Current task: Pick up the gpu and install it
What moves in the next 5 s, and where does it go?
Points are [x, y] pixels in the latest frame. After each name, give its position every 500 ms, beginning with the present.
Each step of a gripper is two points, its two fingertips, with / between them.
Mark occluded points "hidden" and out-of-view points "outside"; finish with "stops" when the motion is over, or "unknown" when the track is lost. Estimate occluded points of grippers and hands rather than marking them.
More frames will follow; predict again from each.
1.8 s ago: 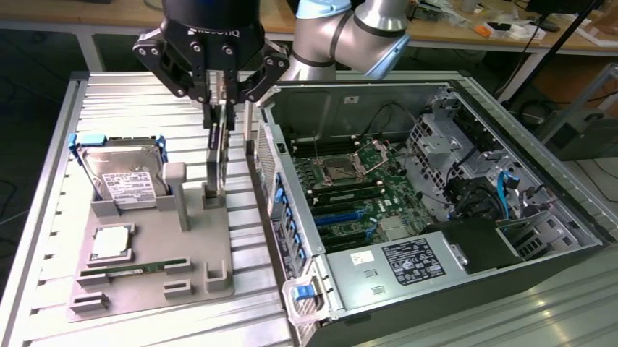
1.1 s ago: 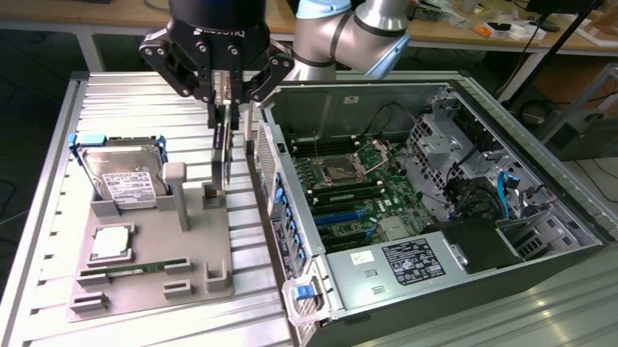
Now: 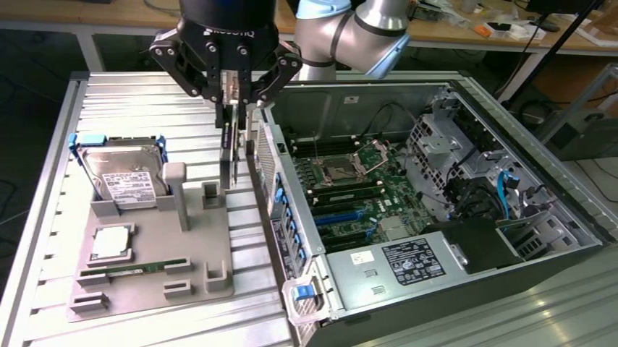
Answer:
black graphics card: [230, 137] [233, 136] [236, 136] [238, 136] [241, 136] [244, 136] [248, 136] [256, 135] [267, 135] [275, 134] [281, 134]
gripper: [239, 121]/[223, 120] [242, 121]/[226, 120] [244, 121]/[229, 120] [247, 121]/[231, 120] [249, 121]/[233, 120] [251, 121]/[236, 120] [254, 120]/[238, 119] [261, 120]/[245, 119] [270, 120]/[255, 119] [285, 119]/[270, 118] [288, 119]/[273, 118]

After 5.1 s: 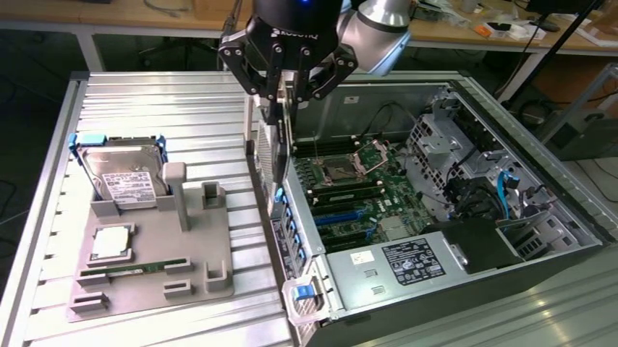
black graphics card: [281, 134] [284, 133] [287, 133] [290, 133] [292, 133] [295, 133] [298, 132] [301, 132] [305, 132] [308, 132] [311, 132]
gripper: [288, 119]/[273, 118] [290, 119]/[275, 118] [293, 118]/[278, 117] [295, 118]/[280, 117] [298, 118]/[283, 117] [301, 118]/[286, 117] [303, 118]/[289, 117] [306, 118]/[292, 117] [310, 117]/[295, 117] [313, 117]/[298, 116] [316, 117]/[302, 116]

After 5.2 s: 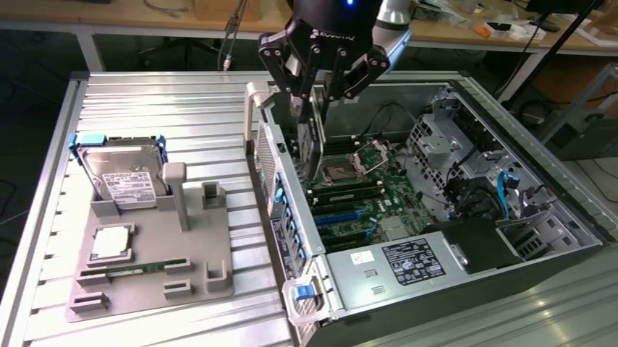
black graphics card: [312, 132] [315, 132] [318, 131] [321, 131] [323, 131] [326, 130] [330, 130] [333, 130] [335, 130] stops
gripper: [317, 117]/[303, 116] [320, 117]/[306, 116] [323, 117]/[309, 116] [326, 117]/[312, 116] [329, 116]/[315, 115] [332, 116]/[319, 115] [335, 116]/[322, 115] [338, 116]/[325, 115] [341, 116]/[327, 115] [343, 116]/[330, 115] [346, 116]/[333, 115]

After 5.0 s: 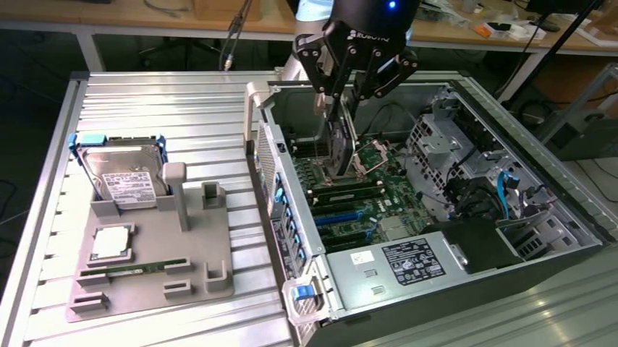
black graphics card: [340, 129] [344, 129] [348, 129] [351, 129] [355, 129] [357, 129] [360, 128] [363, 128] [365, 128] [368, 128] [371, 127]
gripper: [346, 116]/[333, 115] [349, 115]/[336, 114] [352, 115]/[339, 114] [356, 115]/[343, 114] [360, 115]/[347, 114] [362, 115]/[349, 114] [365, 115]/[352, 114] [368, 114]/[355, 113] [370, 114]/[357, 113] [373, 114]/[360, 113] [375, 114]/[362, 113]

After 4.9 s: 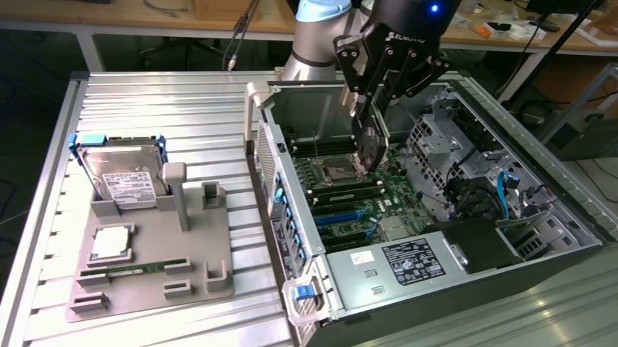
black graphics card: [370, 127] [373, 127] [377, 127] [381, 126] [387, 126] [392, 125] [398, 125] stops
gripper: [375, 114]/[362, 113] [377, 114]/[364, 113] [381, 114]/[368, 113] [388, 113]/[375, 112] [395, 113]/[383, 112] [406, 112]/[394, 112] stops

